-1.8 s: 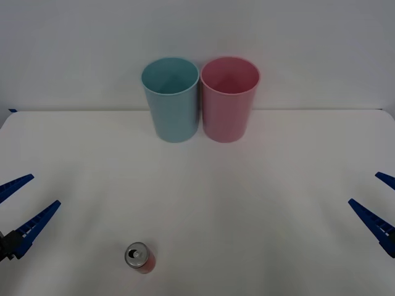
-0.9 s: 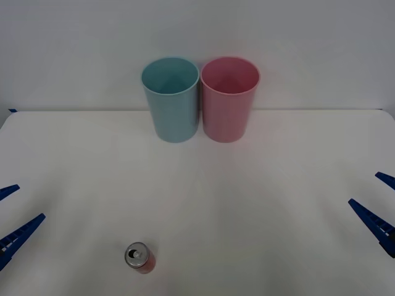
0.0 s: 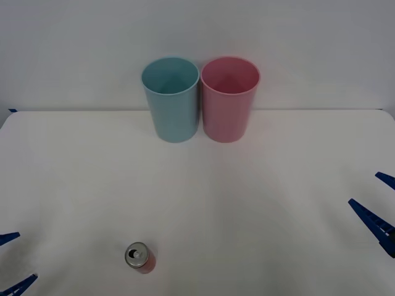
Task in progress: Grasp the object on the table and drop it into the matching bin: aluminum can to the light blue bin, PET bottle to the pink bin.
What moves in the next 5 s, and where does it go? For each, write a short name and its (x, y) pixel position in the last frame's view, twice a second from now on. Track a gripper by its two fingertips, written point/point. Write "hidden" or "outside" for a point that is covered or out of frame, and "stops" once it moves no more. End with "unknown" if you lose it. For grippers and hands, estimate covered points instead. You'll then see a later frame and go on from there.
red aluminum can: (140, 258) (140, 258) (140, 258) (140, 258) (140, 258) (140, 258) (140, 258) (140, 256) (138, 253) (126, 247) (106, 231)
robot's left gripper: (33, 273)/(17, 235) outside/(44, 257) (81, 295)/(69, 253) (107, 283)/(97, 242) (128, 277)/(120, 236) (144, 275)/(135, 234) (150, 274)/(142, 233) (152, 271)/(145, 237) (149, 255)/(148, 251) (140, 249)/(139, 247) (118, 233)/(117, 231)

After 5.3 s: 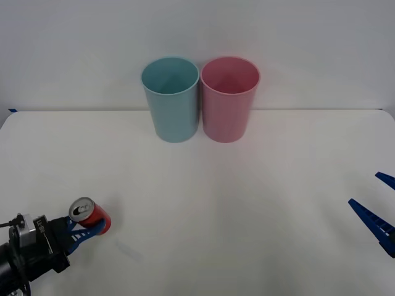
red aluminum can: (90, 216) (88, 168) (85, 120) (88, 75) (114, 47) (136, 31) (152, 30) (156, 31) hidden hidden hidden
robot's left gripper: (102, 214)/(101, 212) (91, 176)/(89, 174) (93, 119)/(91, 117) (99, 72)/(98, 71) (126, 45)/(124, 44) (147, 31)/(145, 30) (163, 31)/(161, 30) (166, 33)/(158, 28) (177, 40)/(149, 23) (173, 45)/(145, 29) (147, 69)/(119, 50)

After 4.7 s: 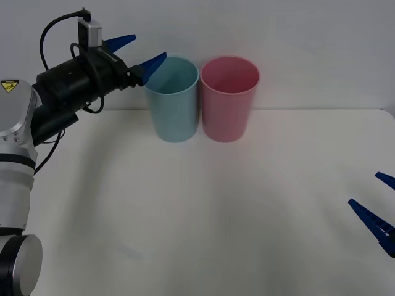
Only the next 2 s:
robot's left gripper: (163, 54)/(135, 37) (128, 88)/(101, 67) (78, 149)/(51, 119) (38, 205)/(11, 167) (19, 235)/outside

